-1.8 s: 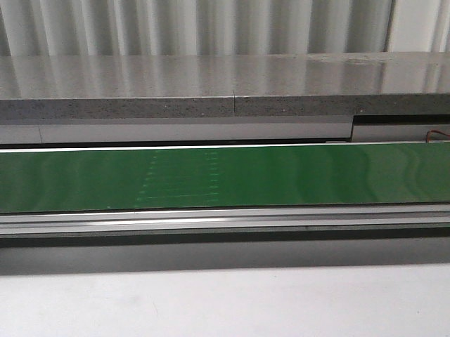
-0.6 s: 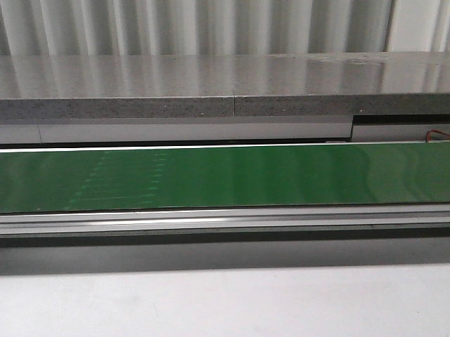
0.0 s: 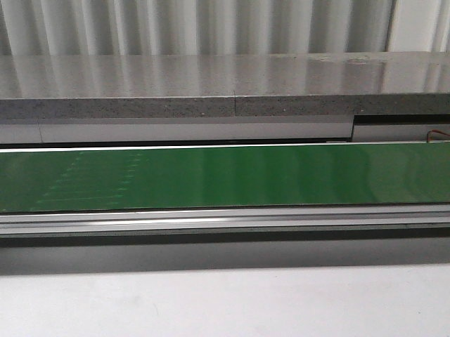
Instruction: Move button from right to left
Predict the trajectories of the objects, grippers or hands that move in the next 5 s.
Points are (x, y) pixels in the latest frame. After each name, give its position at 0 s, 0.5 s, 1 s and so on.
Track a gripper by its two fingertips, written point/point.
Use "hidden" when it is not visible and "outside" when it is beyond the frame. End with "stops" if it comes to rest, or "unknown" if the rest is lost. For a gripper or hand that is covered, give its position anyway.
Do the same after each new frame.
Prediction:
yellow push button with blue base: hidden hidden hidden hidden hidden hidden hidden hidden hidden (441, 149) (429, 156)

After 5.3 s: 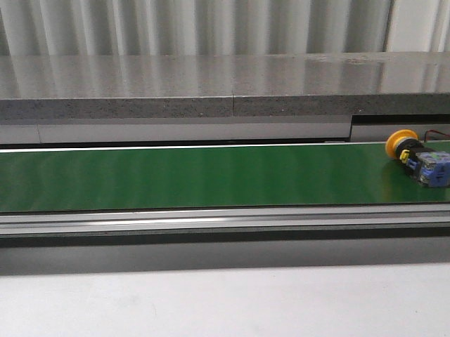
yellow push button with blue base: (420, 159) (396, 159) (370, 160) (345, 160) (319, 161) (293, 162) (270, 162) (243, 163) (218, 163) (197, 164) hidden
robot's left gripper: outside outside outside outside outside outside outside (86, 129)/(136, 124) (194, 173)/(243, 167) (186, 196)/(232, 193) (176, 166)/(209, 166)

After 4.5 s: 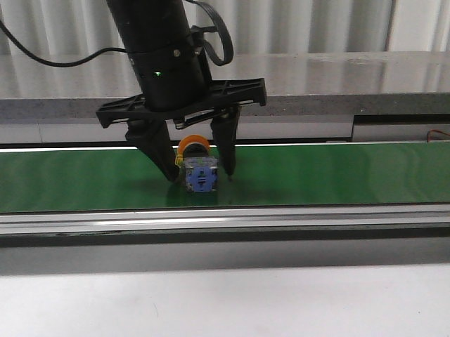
robot's left gripper: (186, 196)/(232, 193) (176, 166)/(209, 166) (50, 94)/(84, 97) outside outside outside outside outside outside outside outside

